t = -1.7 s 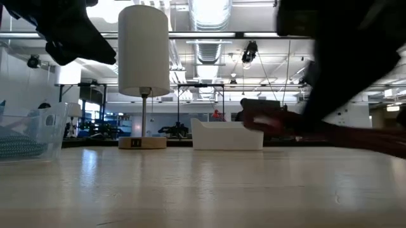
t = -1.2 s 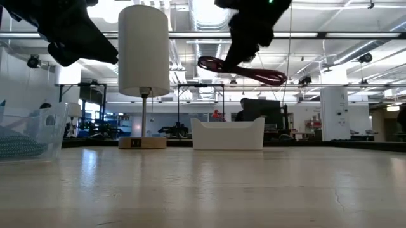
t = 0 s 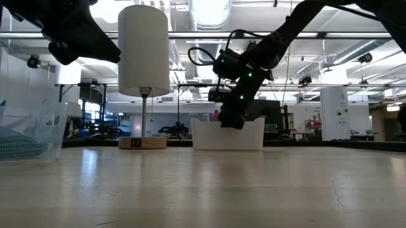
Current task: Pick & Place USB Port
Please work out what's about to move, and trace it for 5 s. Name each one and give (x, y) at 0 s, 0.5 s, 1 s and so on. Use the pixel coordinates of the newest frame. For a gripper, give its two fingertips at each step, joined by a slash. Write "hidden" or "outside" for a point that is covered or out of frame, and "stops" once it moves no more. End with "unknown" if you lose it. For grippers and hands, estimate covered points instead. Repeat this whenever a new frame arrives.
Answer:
robot's left gripper: (117, 54)/(118, 49) (117, 54)/(118, 49) (115, 26)/(115, 22) (103, 14)/(101, 10) (92, 19)/(90, 16) (91, 25)/(88, 23) (96, 41)/(94, 39) (96, 45)/(94, 44) (98, 62)/(96, 61) stops
robot's right gripper: (218, 135)/(218, 135) (217, 131)/(219, 129) (236, 73)/(236, 73) (273, 25)/(269, 30) (299, 32)/(293, 39) (305, 52)/(300, 57) (317, 49)/(312, 53) (324, 57)/(320, 60) stops

